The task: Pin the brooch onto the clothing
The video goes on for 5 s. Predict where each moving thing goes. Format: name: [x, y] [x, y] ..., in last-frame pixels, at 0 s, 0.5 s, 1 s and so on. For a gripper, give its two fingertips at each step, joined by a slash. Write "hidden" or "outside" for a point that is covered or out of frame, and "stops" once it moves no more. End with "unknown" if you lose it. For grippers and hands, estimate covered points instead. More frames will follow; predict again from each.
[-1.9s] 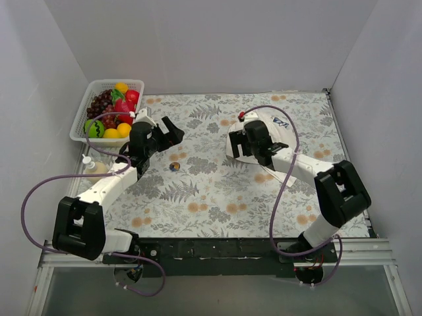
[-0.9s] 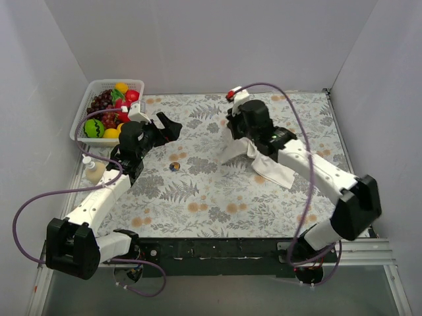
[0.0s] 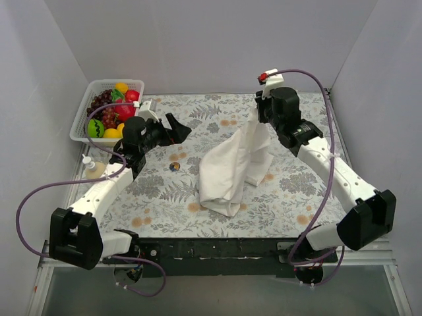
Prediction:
white t-shirt with daisy print: [234, 166] [237, 167] [237, 167] [241, 162] [271, 131] [232, 157] [224, 158] [222, 158] [226, 157] [303, 135] [270, 157]
robot's left gripper: [173, 131]/[191, 129] [209, 150]/[227, 155] [222, 173]/[239, 180] [240, 151]/[242, 152] [293, 82]/[295, 83] [209, 127]/[210, 126] [195, 125]/[211, 118] [196, 122]/[213, 117] [191, 119]/[209, 115] [191, 122]/[209, 118] [186, 126]/[205, 122]
robot's right gripper: [258, 106]/[263, 104] [260, 117]/[281, 114] [262, 164]/[280, 163] [270, 153]/[290, 154] [285, 138]/[306, 141] [284, 140]/[305, 143] [271, 152]/[290, 154] [259, 163]/[270, 164] [274, 139]/[274, 139] [297, 68]/[297, 68] [215, 161]/[226, 152]

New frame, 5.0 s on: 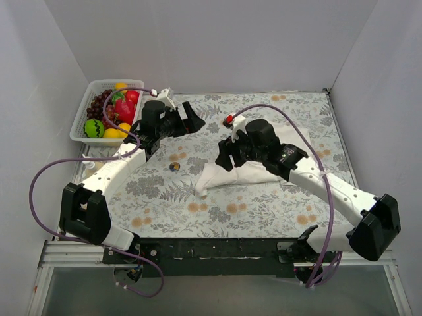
white t-shirt with daisy print: [267, 159] [267, 159] [267, 159] [267, 159] [267, 159] [268, 159] [271, 156] [270, 158] [268, 163] [262, 165] [260, 166]
robot's left gripper: [186, 126]/[205, 122] [185, 140]/[203, 135] [187, 140]/[205, 135] [187, 140]/[205, 136] [186, 142]/[204, 138] [187, 143]/[205, 139] [187, 143]/[205, 139] [191, 128]/[208, 125] [186, 128]/[205, 124] [182, 140]/[201, 135] [197, 179]/[217, 179]
robot's right gripper: [215, 161]/[226, 152] [219, 94]/[237, 80] [229, 103]/[248, 90] [263, 103]/[286, 104] [295, 138]/[313, 149] [300, 154]/[315, 166] [306, 148]/[306, 148] [294, 80]/[294, 80] [230, 136]/[230, 136] [217, 155]/[228, 146] [217, 149]/[227, 144]

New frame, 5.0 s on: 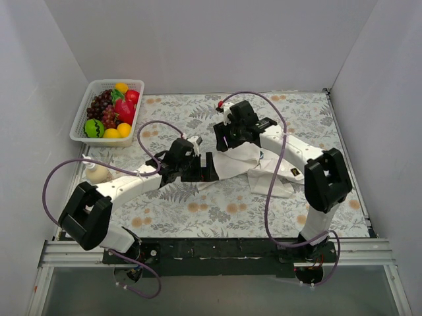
white t-shirt with daisy print: [260, 166] [260, 165] [260, 164] [260, 160] [263, 150] [256, 126] [253, 116] [247, 126] [246, 100] [251, 82] [256, 117]
robot's left gripper: [199, 178]/[218, 177] [189, 183]/[209, 182] [189, 182]/[209, 181] [198, 182]/[208, 181] [205, 170]/[206, 170] [206, 58]/[207, 57] [168, 29]/[170, 29] [168, 19]/[171, 19] [179, 14]/[181, 14] [146, 16]/[149, 16] [146, 32]/[149, 33]
robot's right gripper: [217, 148]/[228, 143] [217, 153]/[224, 149] [223, 148]/[223, 148] [228, 125]/[228, 125] [244, 108]/[244, 108] [311, 49]/[311, 49] [360, 49]/[360, 49] [343, 34]/[343, 34] [334, 14]/[334, 14] [367, 33]/[367, 33] [396, 48]/[396, 48]

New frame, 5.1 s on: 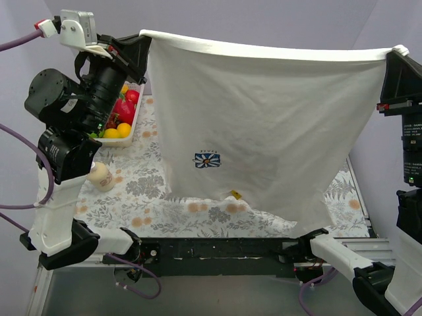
white t-shirt with daisy print: [257, 122] [243, 150] [242, 140] [240, 140] [237, 142] [235, 147] [235, 147] [235, 148] [235, 150] [234, 161] [234, 170]
robot's left gripper: [146, 32]/[148, 32] [196, 54]/[198, 54] [191, 67]/[192, 67] [185, 66]/[187, 66] [187, 73]/[188, 73] [172, 83]/[193, 82] [188, 117]/[210, 117] [200, 172]/[221, 174] [201, 178]/[223, 181] [203, 192]/[225, 196] [199, 211]/[222, 213]
robot's right gripper: [393, 48]/[393, 48] [325, 62]/[325, 62] [322, 76]/[322, 76] [305, 80]/[305, 80] [294, 72]/[294, 72] [286, 76]/[303, 81] [245, 134]/[262, 131] [240, 175]/[257, 170] [243, 185]/[260, 181] [244, 203]/[261, 200] [249, 209]/[266, 207]

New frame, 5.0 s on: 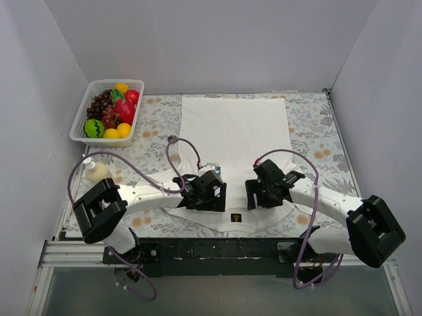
white t-shirt with daisy print: [234, 170] [233, 176] [230, 180] stops
robot's left gripper: [199, 210]/[222, 211] [199, 220]/[223, 221] [189, 216]/[214, 217] [184, 156]/[206, 149] [156, 146]/[171, 136] [157, 145]/[169, 138] [160, 140]/[167, 136] [162, 138]/[169, 134] [165, 138]/[170, 135] [166, 138]/[170, 135] [167, 143]/[172, 140]
robot's right gripper: [249, 209]/[266, 207] [254, 217]/[271, 216] [250, 199]/[269, 197] [230, 172]/[247, 167] [195, 147]/[208, 141] [181, 136]/[181, 136] [178, 137]/[178, 137] stops

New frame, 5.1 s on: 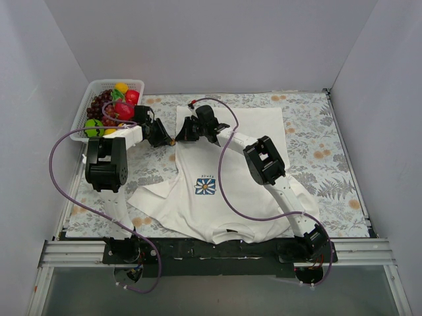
small round blue and orange brooch: [171, 142] [171, 142] [171, 142] hidden hidden [161, 117] [186, 124] [211, 133] stops
robot's left gripper: [168, 143]/[172, 140] [168, 144]/[172, 141] [172, 143]/[176, 140] [171, 143]/[173, 141] [163, 135]/[164, 134] [162, 120]/[163, 119] [207, 134]/[208, 135] [213, 136]/[213, 137] [213, 136]/[214, 137] [213, 136]/[214, 137] [203, 124]/[218, 131]
robot's right gripper: [176, 140]/[176, 140] [176, 140]/[176, 140] [173, 143]/[173, 143] [173, 143]/[173, 143] [169, 140]/[169, 140] [183, 130]/[192, 127] [204, 136]/[209, 130] [216, 132]/[217, 130] [214, 135]/[215, 132] [214, 133]/[214, 133] [221, 132]/[221, 132]

